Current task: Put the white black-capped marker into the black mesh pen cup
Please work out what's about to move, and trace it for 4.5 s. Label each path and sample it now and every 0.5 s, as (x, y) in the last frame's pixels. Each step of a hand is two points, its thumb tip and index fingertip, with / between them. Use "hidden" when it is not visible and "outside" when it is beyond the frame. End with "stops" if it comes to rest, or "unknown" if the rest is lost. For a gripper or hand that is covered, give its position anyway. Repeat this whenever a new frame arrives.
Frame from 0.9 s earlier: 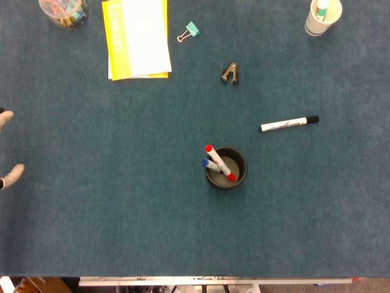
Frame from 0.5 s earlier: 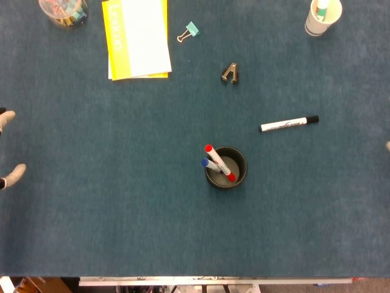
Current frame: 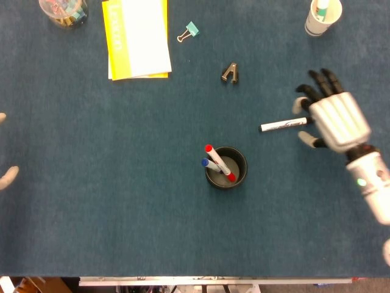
white marker with black cap: (289, 124) (289, 124) (289, 124) (291, 123) (289, 121) (271, 125) (227, 161) (223, 168) (222, 174) (222, 177)
left robot hand: (16, 169)/(4, 116) (11, 170)/(1, 118) (7, 170)/(0, 118) (4, 169)/(0, 118) (3, 169)/(0, 118) (5, 168)/(0, 117) (0, 170)/(0, 119) outside (0, 170)/(0, 118) (4, 167)/(0, 116)
right robot hand: (301, 134)/(296, 111) (281, 133)/(275, 115) (270, 131)/(266, 121) (269, 132)/(267, 124) (269, 130)/(269, 122) (254, 136)/(253, 127) (218, 169)/(218, 159) (216, 176)/(215, 165) (229, 167)/(217, 147) (287, 138)/(274, 114)

